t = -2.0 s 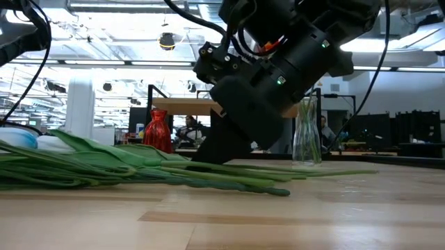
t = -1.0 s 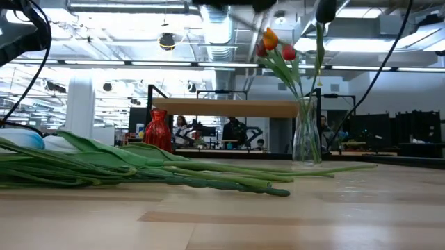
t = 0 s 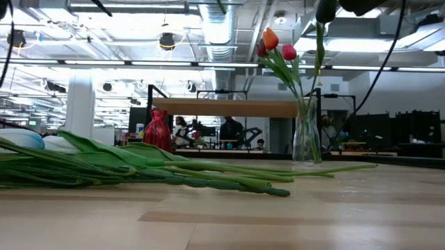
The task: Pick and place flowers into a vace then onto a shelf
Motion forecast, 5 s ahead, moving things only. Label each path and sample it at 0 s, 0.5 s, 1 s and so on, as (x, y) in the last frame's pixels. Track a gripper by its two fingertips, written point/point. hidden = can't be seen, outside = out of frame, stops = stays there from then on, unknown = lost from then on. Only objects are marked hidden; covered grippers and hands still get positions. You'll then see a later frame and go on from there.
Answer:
dark purple tulip: (217, 0) (213, 0) (211, 0) (211, 0) (211, 0) hidden (155, 0) (174, 0) (184, 0) (189, 0) hidden

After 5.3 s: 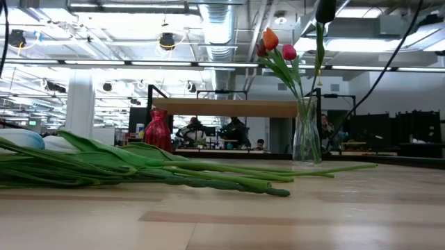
dark purple tulip: hidden hidden (292, 2) (304, 21) (306, 38) (305, 53) (295, 87) stops
robot's right gripper: outside outside outside outside (299, 12)/(299, 12) (296, 18)/(299, 22) (304, 27)/(308, 30) (301, 15)/(305, 20) outside outside outside

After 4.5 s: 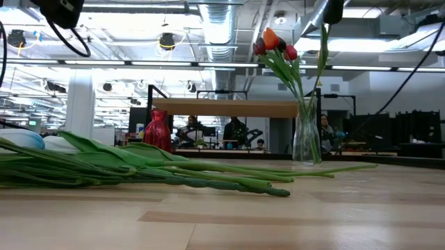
robot's right gripper: outside outside outside outside outside/(251, 6) (140, 61)/(153, 75) (147, 143)/(160, 147) (143, 197)/(156, 194) (139, 207)/(150, 204) (131, 188)/(135, 187) (134, 141)/(139, 139)

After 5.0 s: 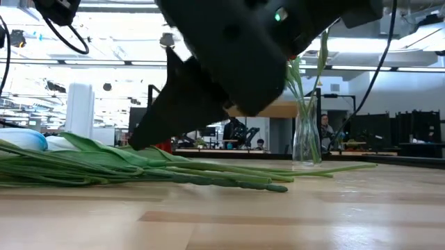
light pink tulip: (177, 160) (177, 160) (177, 160) (174, 143) (189, 60) (278, 0) hidden hidden hidden hidden hidden
yellow tulip: (243, 167) (243, 167) (243, 167) (253, 169) stops
robot's right gripper: (134, 141)/(139, 139) (155, 151)/(159, 149) (165, 156)/(169, 154) (177, 168)/(177, 168) (173, 60)/(173, 60) outside outside outside outside outside outside

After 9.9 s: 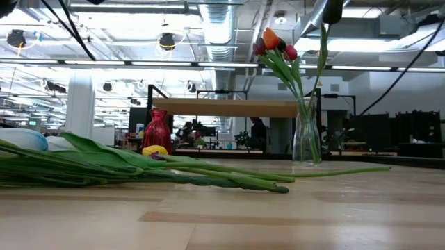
light pink tulip: hidden hidden (297, 4) (305, 16) (306, 30) (307, 44) (304, 63) (303, 78) (302, 90) stops
robot's right gripper: outside outside outside (302, 5)/(302, 5) (302, 28)/(302, 28) (300, 32)/(301, 33) (298, 43)/(301, 47) (313, 46)/(316, 51) (333, 52)/(335, 56) (350, 50)/(347, 57) (385, 23)/(373, 38)

